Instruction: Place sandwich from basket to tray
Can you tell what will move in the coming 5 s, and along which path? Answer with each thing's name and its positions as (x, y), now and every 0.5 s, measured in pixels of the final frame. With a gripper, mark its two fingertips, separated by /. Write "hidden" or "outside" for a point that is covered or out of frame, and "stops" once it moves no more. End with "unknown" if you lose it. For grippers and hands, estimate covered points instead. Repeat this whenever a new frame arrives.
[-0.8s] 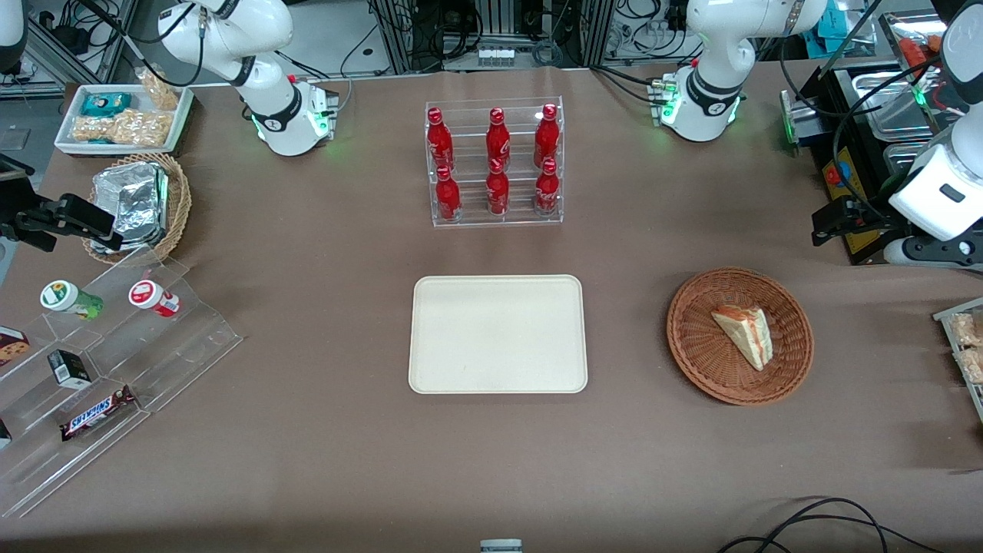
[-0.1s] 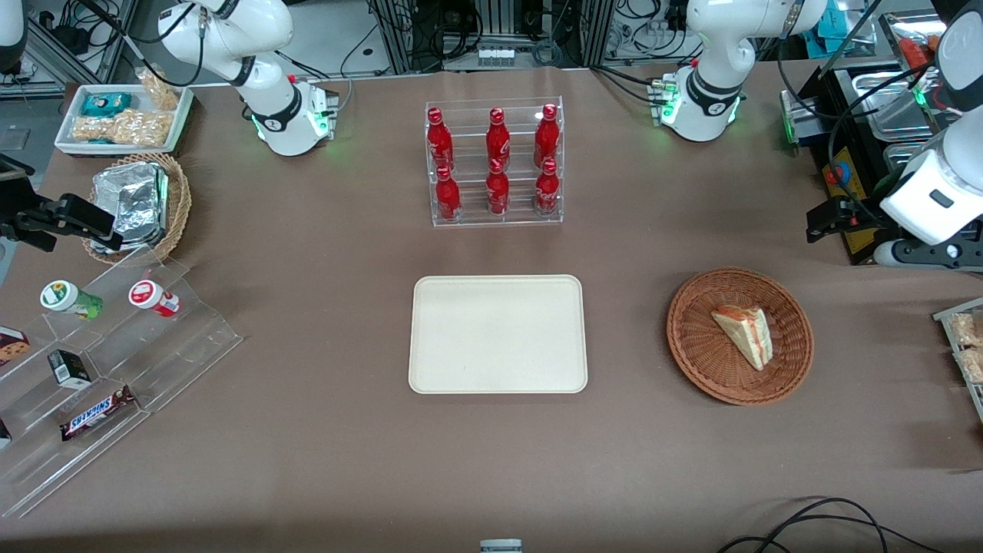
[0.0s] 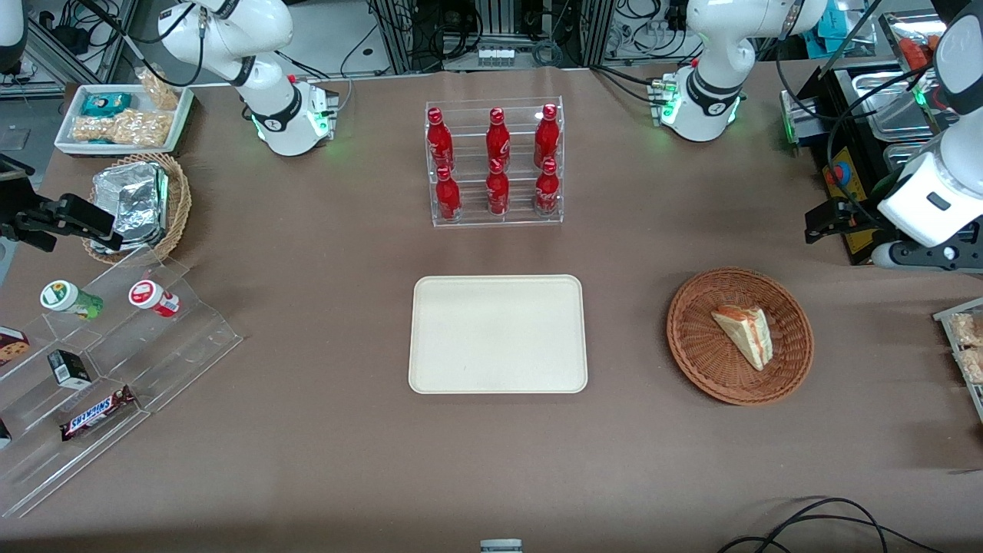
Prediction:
triangular sandwich: (745, 333) (745, 333) (745, 333) (745, 333) (745, 333) (750, 318) (657, 329) (561, 333) (509, 336) (495, 335) (488, 332)
gripper: (809, 238)/(871, 240) (785, 257)/(841, 259) (752, 302)/(800, 296) (742, 331)/(770, 302) (737, 333)/(751, 313) (753, 313)/(759, 307) (665, 314)/(672, 312) (557, 313)/(564, 312) (504, 321)/(511, 320) (489, 314)/(495, 313) (475, 316)/(506, 312)

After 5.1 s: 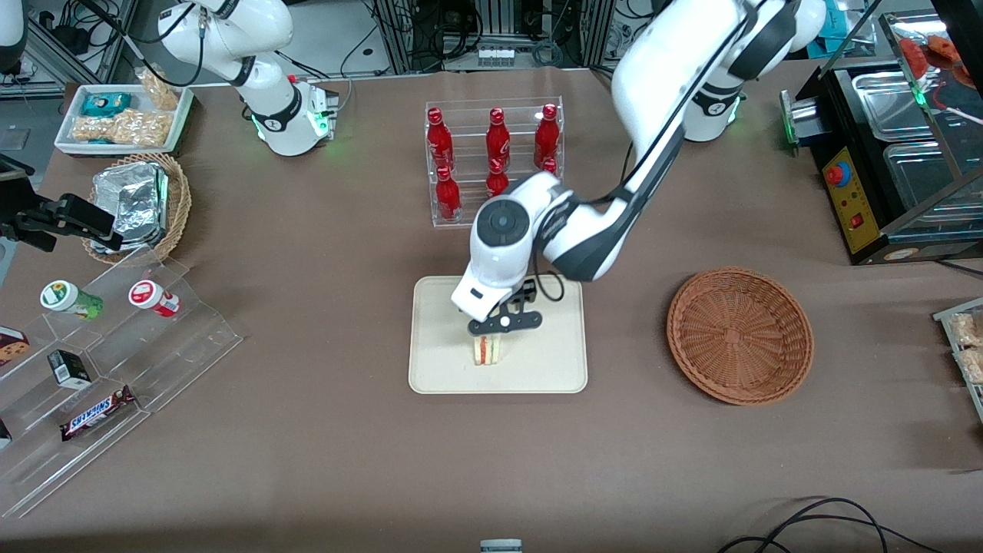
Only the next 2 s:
gripper: (476, 313)/(513, 307) (528, 282)/(579, 269) (613, 295)/(661, 277) (684, 282)/(733, 264) (741, 249)/(796, 238)

